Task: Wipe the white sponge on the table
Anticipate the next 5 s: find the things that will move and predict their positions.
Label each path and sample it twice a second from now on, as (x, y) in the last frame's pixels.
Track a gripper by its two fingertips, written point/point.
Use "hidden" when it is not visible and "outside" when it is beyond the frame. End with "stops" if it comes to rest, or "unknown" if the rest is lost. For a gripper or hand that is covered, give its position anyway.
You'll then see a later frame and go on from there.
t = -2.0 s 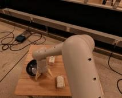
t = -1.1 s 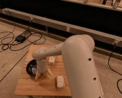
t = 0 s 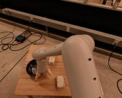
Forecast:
white sponge: (60, 82) (60, 82) (60, 82) (60, 82) (60, 82) (60, 82) (60, 82) (60, 82) (60, 82) (59, 81) (60, 79)
robot's right gripper: (38, 81)/(52, 78) (38, 81)/(52, 78) (38, 81)/(52, 78) (42, 79)/(55, 76) (46, 79)/(59, 76) (51, 78)/(64, 76) (53, 79)/(66, 78) (55, 81)/(65, 80) (60, 80)/(62, 80) (59, 79)/(60, 79) (60, 78)/(61, 78)

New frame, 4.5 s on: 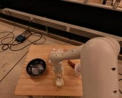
white sponge: (59, 81) (60, 79) (60, 77) (59, 76) (56, 76) (53, 77) (53, 80) (54, 84) (58, 87) (63, 85) (65, 80)
robot's right gripper: (59, 79)/(60, 79) (60, 78)/(61, 78) (61, 76)/(62, 76) (60, 72)/(61, 72) (56, 71)/(57, 71) (52, 74)/(53, 74) (49, 79)/(50, 78) (51, 83)/(52, 83) (58, 85)/(58, 85) (65, 83)/(65, 83) (66, 77)/(67, 77)

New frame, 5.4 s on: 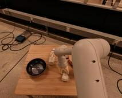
white sponge: (65, 75) (60, 76) (54, 76) (55, 80) (57, 85) (60, 86) (62, 82) (61, 78) (60, 76) stops
robot's right gripper: (64, 74)/(64, 74) (58, 72)/(59, 72) (52, 74)/(52, 74) (49, 81)/(50, 81) (55, 86)/(56, 86) (62, 84)/(63, 84) (64, 80)/(64, 80) (60, 76)/(63, 77) (55, 75)/(65, 74) (53, 75)/(66, 73) (52, 75)/(65, 72)

